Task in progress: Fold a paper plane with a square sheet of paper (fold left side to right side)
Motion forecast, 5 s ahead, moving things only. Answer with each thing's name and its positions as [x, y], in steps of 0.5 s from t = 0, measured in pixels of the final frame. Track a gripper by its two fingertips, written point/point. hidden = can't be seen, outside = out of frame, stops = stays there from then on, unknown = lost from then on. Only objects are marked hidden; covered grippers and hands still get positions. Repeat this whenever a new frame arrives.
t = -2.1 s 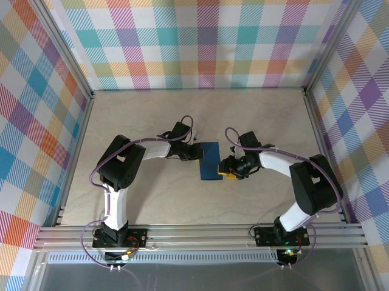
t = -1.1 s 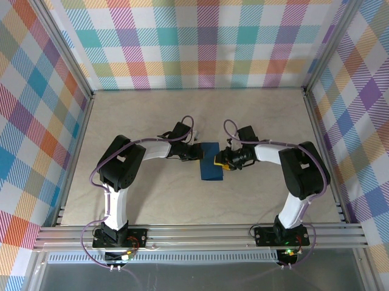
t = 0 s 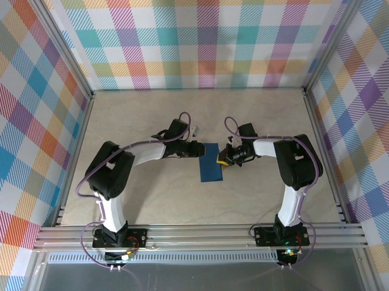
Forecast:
robot's left gripper: [200, 152]/[205, 152] [209, 171]/[218, 179] [213, 170]/[222, 180] [217, 173]/[218, 175] [215, 175]/[215, 175] [211, 169]/[211, 169] [211, 169]/[212, 169] [210, 169]/[210, 169] [211, 170]/[211, 170] [208, 169]/[208, 169] [203, 171]/[204, 171]
robot's right gripper: [218, 162]/[218, 162] [217, 161]/[217, 162] [217, 161]/[217, 161] [216, 160]/[217, 161] [217, 147]/[221, 150] [228, 157]/[229, 158] [219, 174]/[219, 174] [219, 177]/[219, 177] stops

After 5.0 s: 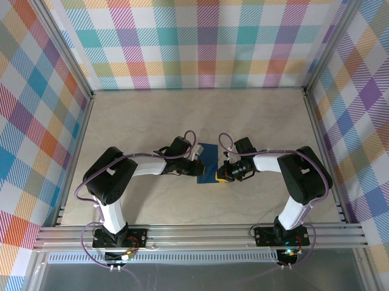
robot's left gripper: [203, 171]/[204, 171] [202, 168]/[202, 168] [200, 166]/[201, 166] [200, 166]/[200, 166] [199, 167]/[199, 167] [199, 166]/[200, 166] [199, 166]/[200, 167] [199, 166]/[199, 166] [199, 166]/[199, 166] [199, 166]/[199, 166] [196, 157]/[198, 157]
robot's right gripper: [217, 179]/[217, 179] [217, 179]/[217, 179] [217, 179]/[217, 179] [217, 179]/[217, 179] [217, 179]/[217, 179] [217, 179]/[217, 179] [212, 171]/[212, 171] [206, 168]/[206, 168] [207, 169]/[207, 169] stops

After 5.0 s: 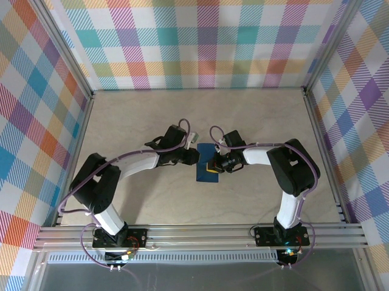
robot's left gripper: [196, 157]/[198, 157] [201, 170]/[202, 170] [204, 174]/[204, 174] [202, 175]/[202, 175] stops

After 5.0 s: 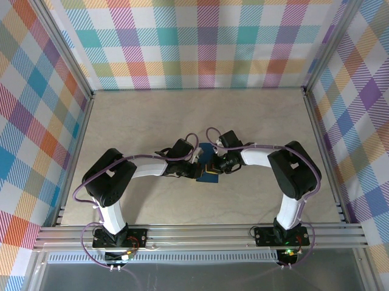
robot's right gripper: [208, 171]/[208, 171] [204, 170]/[205, 170] [205, 171]/[206, 171] [208, 169]/[208, 169] [215, 163]/[216, 163] [221, 159]/[221, 159] [209, 164]/[209, 164] [210, 167]/[210, 167] stops

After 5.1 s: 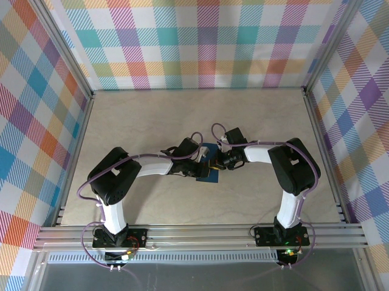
robot's left gripper: [208, 173]/[208, 173] [206, 173]/[207, 173] [205, 175]/[206, 175] [203, 177]/[203, 178] [201, 179]/[201, 179] [196, 179]/[196, 179] [192, 166]/[196, 166] [199, 164]/[202, 164] [200, 161]/[200, 161] [198, 160]/[200, 160] [196, 164]/[200, 164]
robot's right gripper: [210, 167]/[210, 167] [210, 167]/[210, 167] [210, 167]/[211, 167] [211, 167]/[211, 167] [210, 167]/[211, 167] [210, 167]/[210, 167] [215, 155]/[223, 157] [221, 156]/[233, 161] [216, 158]/[225, 163] [207, 157]/[213, 161] [206, 159]/[210, 162]

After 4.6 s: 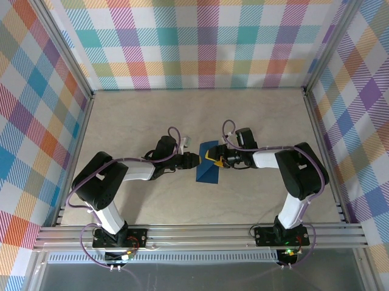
blue folded paper: [208, 162] [208, 162] [209, 152] [208, 135] [201, 132] [200, 134] [194, 136] [177, 142] [171, 150] [171, 160] [174, 164]
robot's left gripper: [198, 160]/[200, 160] [196, 164]/[200, 164] [191, 149]/[196, 149] [176, 136]/[186, 139] [192, 137]/[196, 139] [195, 139]/[196, 140] [191, 138]/[191, 138] [182, 139]/[182, 139] [163, 143]/[163, 143] [167, 156]/[167, 156] [184, 164]/[185, 164]
robot's right gripper: [206, 157]/[212, 161] [207, 159]/[210, 161] [210, 153]/[210, 154] [213, 134]/[214, 134] [204, 135]/[204, 135] [204, 136]/[205, 133] [215, 136]/[228, 132] [234, 141]/[250, 145] [237, 147]/[254, 153] stops

